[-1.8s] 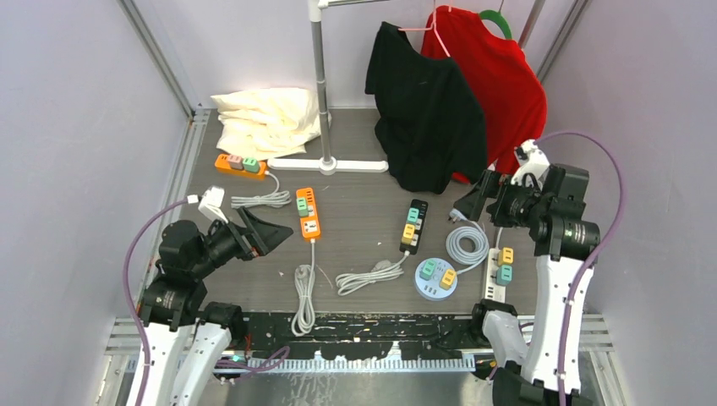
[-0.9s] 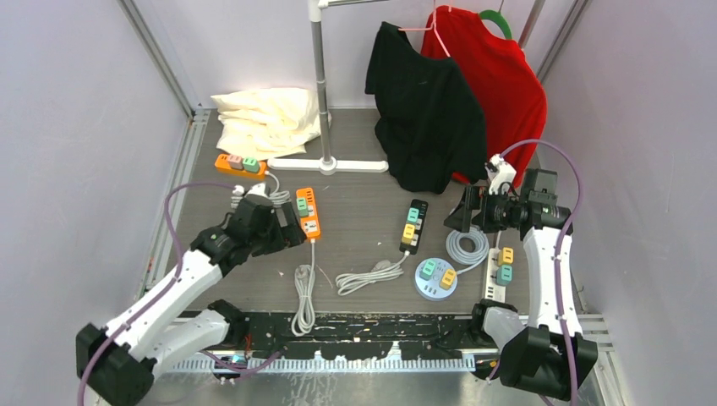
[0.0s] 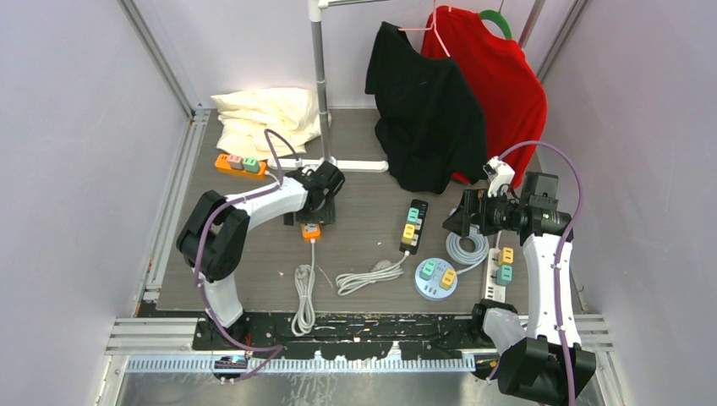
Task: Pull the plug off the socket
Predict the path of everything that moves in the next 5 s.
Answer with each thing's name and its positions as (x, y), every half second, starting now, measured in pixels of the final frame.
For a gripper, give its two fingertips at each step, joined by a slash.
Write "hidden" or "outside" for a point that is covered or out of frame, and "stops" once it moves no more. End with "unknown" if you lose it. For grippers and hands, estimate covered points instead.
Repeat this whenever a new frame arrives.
orange power strip: (309, 214) (313, 216) (317, 218) (341, 222) (353, 230) (365, 237) (364, 239) (363, 239) (362, 240) (364, 240) (371, 245)
robot's left gripper: (293, 223)/(322, 222) (303, 223)/(321, 222) (312, 223)/(328, 225) (343, 228)/(354, 239) (352, 230)/(365, 249) (338, 221)/(355, 240) (316, 235)/(338, 256) (321, 243)/(339, 268) (330, 242)/(346, 264) (340, 238)/(354, 258) (345, 238)/(358, 259)
robot's right gripper: (445, 224)/(469, 219) (444, 224)/(469, 219) (444, 224)/(469, 219) (444, 225)/(468, 219) (443, 225)/(467, 219) (439, 231)/(461, 222) (438, 250)/(445, 223) (408, 249)/(397, 220) (369, 241)/(359, 214) (363, 240)/(358, 224) (368, 243)/(365, 234)

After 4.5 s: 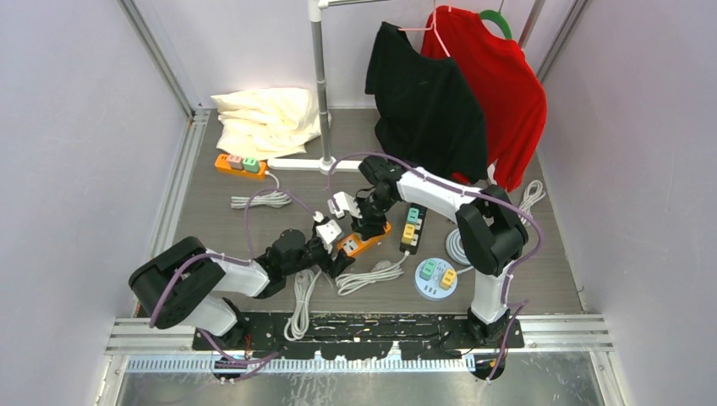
orange power strip: (364, 240) (371, 245) (371, 248) (373, 248) (373, 248) (375, 248) (377, 247) (378, 247) (378, 248) (373, 244) (372, 244)
green plug: hidden hidden hidden (371, 239) (370, 239) (372, 239) (374, 236) (372, 235) (358, 241) (370, 225) (384, 221)
robot's left gripper: (340, 237)/(354, 257) (346, 237)/(358, 259) (354, 239)/(363, 259) (358, 243)/(363, 257) (359, 244)/(364, 258) (361, 243)/(366, 257) (360, 244)/(365, 258) (361, 245)/(366, 259) (362, 246)/(367, 259) (359, 243)/(365, 255) (347, 224)/(360, 244)
robot's right gripper: (363, 239)/(359, 226) (369, 244)/(366, 235) (367, 246)/(365, 236) (372, 247)/(368, 233) (370, 245)/(367, 235) (376, 242)/(373, 233) (372, 241)/(371, 232) (369, 242)/(368, 233) (366, 246)/(364, 237) (377, 230)/(376, 221) (383, 225)/(383, 219)

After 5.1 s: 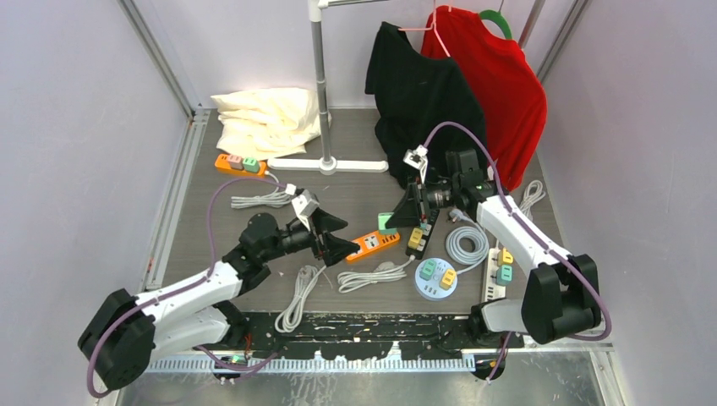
green plug: (387, 222) (389, 220) (387, 221) (387, 223) (386, 225) (341, 216) (309, 215) (310, 203) (316, 197) (320, 192) (320, 192)
robot's left gripper: (348, 225)/(359, 245) (365, 236)/(371, 240) (380, 230)/(385, 231) (386, 230)/(388, 231) (386, 232)/(388, 233) (350, 226)/(353, 225) (300, 229)/(305, 225) (312, 205)/(316, 201) (308, 201)/(323, 187) (313, 219)/(325, 217) (330, 241)/(349, 257)
robot's right gripper: (386, 224)/(387, 220) (388, 221)/(388, 218) (386, 223)/(385, 220) (385, 225)/(384, 222) (385, 227)/(384, 221) (391, 230)/(396, 215) (393, 229)/(399, 214) (393, 229)/(399, 214) (393, 230)/(399, 214) (398, 234)/(403, 216) (400, 233)/(405, 214)

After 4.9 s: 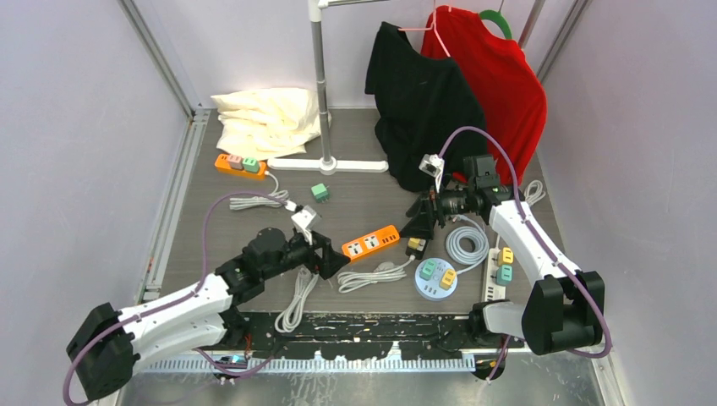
orange power strip: (371, 242) (371, 242) (371, 242) (372, 239) (360, 211) (367, 189) stops
robot's left gripper: (331, 240)/(349, 256) (337, 240)/(356, 257) (339, 245)/(357, 260) (343, 247)/(352, 256) (334, 216)/(344, 225) (340, 190)/(352, 202) (333, 181)/(350, 197) (325, 223)/(345, 235) (331, 235)/(346, 233) (358, 244)/(372, 244) (381, 252)/(398, 276)

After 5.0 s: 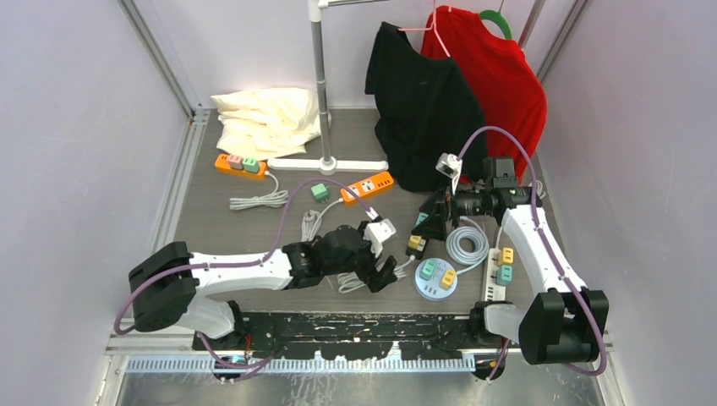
black power strip: (422, 232) (422, 232) (422, 232) (407, 230) (390, 231) (383, 232) (383, 232) (383, 232) (384, 234) (388, 245) (394, 261)
yellow plug: (416, 239) (416, 239) (416, 239) (397, 234) (379, 234) (371, 234) (371, 234) hidden hidden hidden (376, 256)
teal plug: (422, 221) (422, 221) (422, 221) (407, 219) (390, 220) (383, 221) (383, 221) (383, 221) (383, 222) (387, 235) (394, 251)
robot's left gripper: (381, 253)/(397, 278) (383, 262)/(393, 290) (381, 267)/(384, 274) (362, 267)/(364, 270) (336, 268)/(340, 273) (328, 249)/(353, 275) (341, 233)/(366, 251) (356, 222)/(382, 235) (366, 231)/(374, 235) (370, 243)/(374, 250) (372, 253)/(377, 269)
robot's right gripper: (412, 231)/(419, 209) (413, 231)/(420, 209) (413, 231)/(420, 210) (414, 231)/(420, 209) (414, 231)/(421, 209) (414, 231)/(421, 209) (414, 231)/(421, 210) (414, 232)/(421, 210) (414, 232)/(422, 210) (417, 236)/(423, 210) (415, 258)/(413, 228)

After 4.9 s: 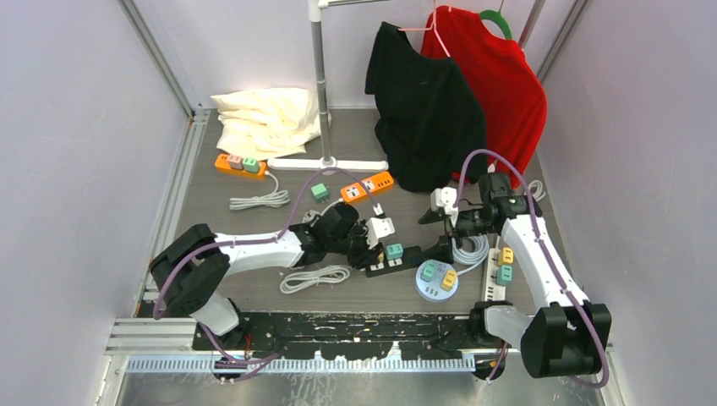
robot's left gripper: (376, 251)/(379, 263) (358, 239)/(371, 270) (366, 241)/(376, 272) (375, 250)/(380, 266) (379, 253)/(381, 261) (381, 250)/(383, 258) stops
robot's right gripper: (418, 255)/(417, 223) (401, 256)/(398, 234) (395, 258)/(393, 238) (396, 259)/(393, 243) (395, 259)/(392, 246) (395, 255)/(394, 246) (395, 255)/(393, 246) (401, 253)/(399, 244) (399, 252)/(398, 243) (400, 258)/(398, 248) (402, 249)/(401, 240)

